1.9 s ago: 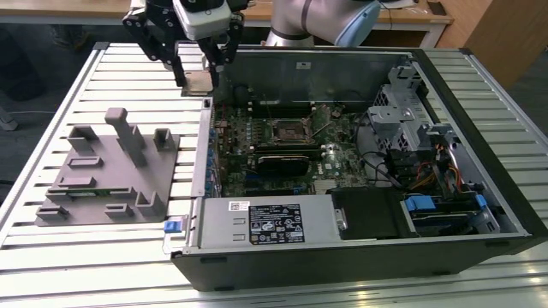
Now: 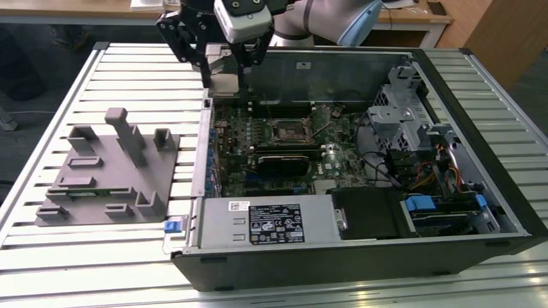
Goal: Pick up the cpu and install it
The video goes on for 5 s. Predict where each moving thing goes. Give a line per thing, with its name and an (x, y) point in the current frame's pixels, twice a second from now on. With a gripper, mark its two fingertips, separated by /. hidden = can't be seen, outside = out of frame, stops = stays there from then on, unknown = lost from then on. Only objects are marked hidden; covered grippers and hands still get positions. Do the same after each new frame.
square silver CPU: (223, 85) (231, 84) (238, 84) (245, 83) (253, 83) (257, 81) (263, 80) (273, 78) (285, 78) (292, 77) (298, 77)
gripper: (241, 93)/(212, 92) (247, 94)/(219, 93) (256, 94)/(228, 93) (262, 93)/(234, 92) (268, 92)/(240, 91) (272, 88)/(245, 87) (278, 86)/(251, 85) (287, 85)/(261, 84) (298, 85)/(271, 84) (307, 85)/(281, 84) (310, 85)/(284, 84)

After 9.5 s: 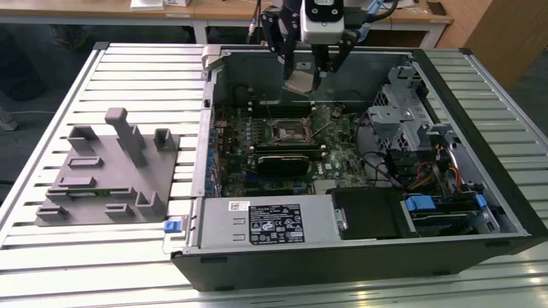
gripper: (313, 93)/(290, 84) (313, 94)/(290, 85) (312, 95)/(290, 85) (312, 96)/(290, 85) (311, 97)/(291, 86) (311, 99)/(292, 86) (310, 100)/(293, 87) (309, 102)/(294, 87) (308, 103)/(294, 88) stops

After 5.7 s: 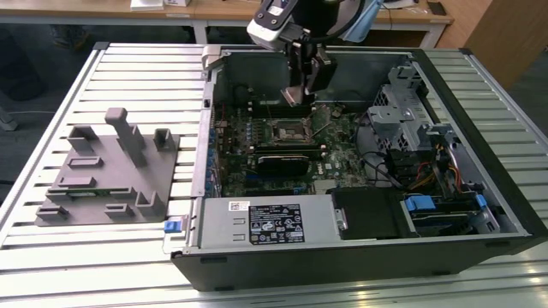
gripper: (306, 109)/(296, 93) (304, 111)/(296, 95) (303, 114)/(297, 97) (301, 116)/(297, 100) (300, 117)/(297, 101) stops

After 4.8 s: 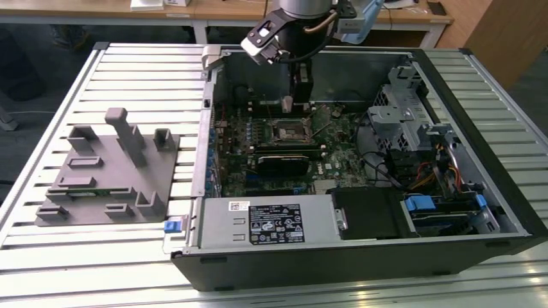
square silver CPU: (295, 104) (295, 106) (295, 108) (295, 110) (295, 112) (295, 114) (295, 117) (295, 119) (295, 122) stops
gripper: (296, 117)/(294, 102) (296, 119)/(294, 104) (296, 121)/(294, 106) (295, 124)/(293, 109) (296, 125)/(294, 110) (296, 126)/(294, 112) (295, 129)/(293, 114) (295, 131)/(293, 117) (294, 134)/(293, 120) stops

